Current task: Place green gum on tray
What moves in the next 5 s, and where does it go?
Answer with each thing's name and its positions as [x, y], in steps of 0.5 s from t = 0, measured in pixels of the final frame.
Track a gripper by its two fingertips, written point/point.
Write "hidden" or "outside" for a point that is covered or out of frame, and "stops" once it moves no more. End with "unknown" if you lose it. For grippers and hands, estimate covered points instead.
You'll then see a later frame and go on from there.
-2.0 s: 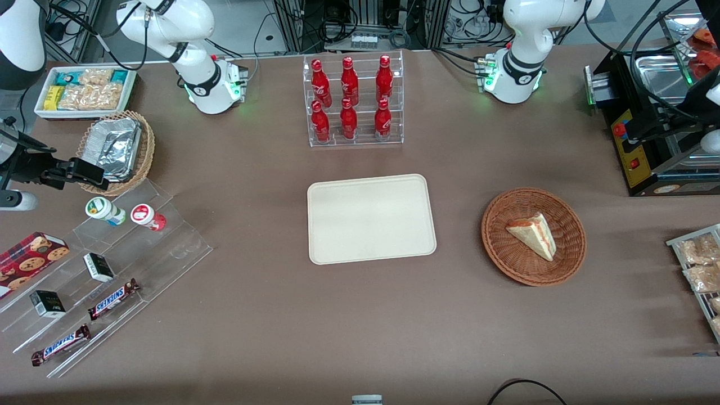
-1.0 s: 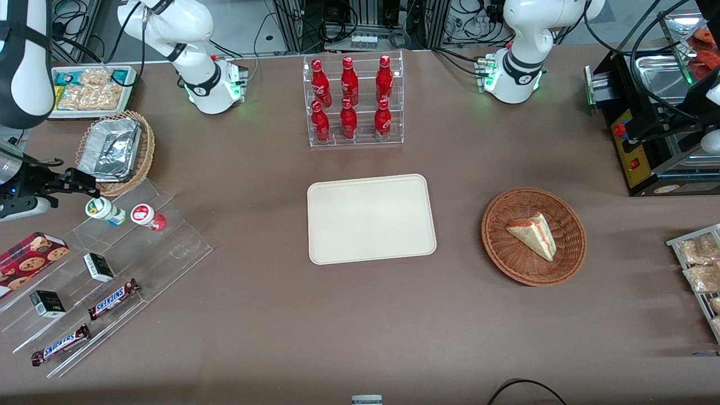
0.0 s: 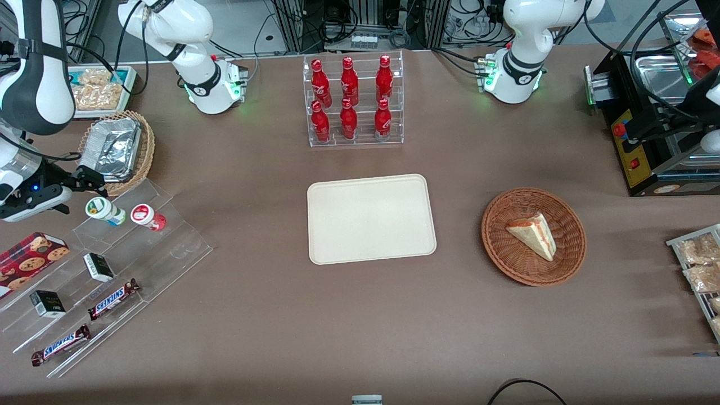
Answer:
green gum container: [105, 210] [105, 210] [105, 210] [105, 210] [105, 210] [105, 210] [105, 210] [104, 210] [104, 209] [88, 206] [116, 204]
gripper: [70, 211]/[105, 195] [71, 215]/[106, 199] [78, 220]/[111, 204] [82, 223]/[115, 207] [84, 222]/[117, 205] [84, 219]/[116, 202] [83, 217]/[115, 201] [90, 214]/[114, 202] [92, 212]/[112, 202] [71, 208]/[92, 196] [94, 207]/[116, 193]

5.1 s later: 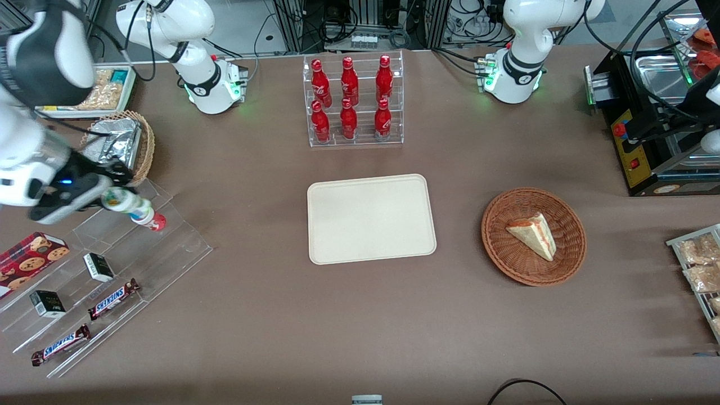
green gum container: [127, 204] [221, 197] [267, 203] [314, 208] [360, 214] [364, 211] stops
gripper: [111, 206]/[133, 192] [209, 197]/[232, 188] [283, 206]/[305, 201] [331, 215]/[351, 212] [351, 212]/[369, 210] [356, 206]/[374, 204] [359, 206]/[377, 205] [349, 209]/[379, 207] [305, 197]/[338, 196] [211, 188]/[248, 183] [126, 191]/[164, 184]

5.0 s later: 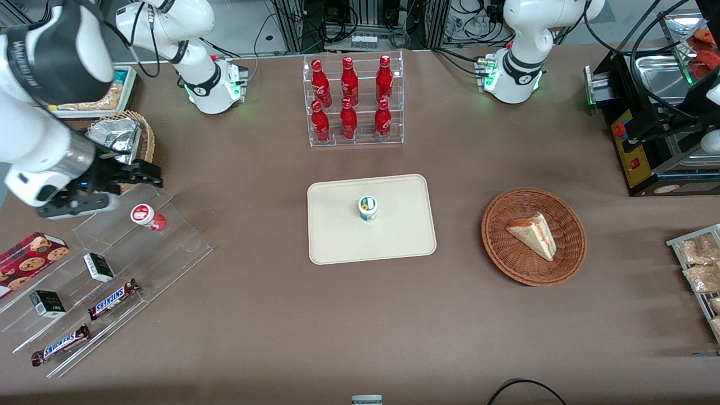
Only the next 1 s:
gripper: [121, 191]/[160, 185] [90, 189]/[127, 187] [87, 183]/[125, 181]

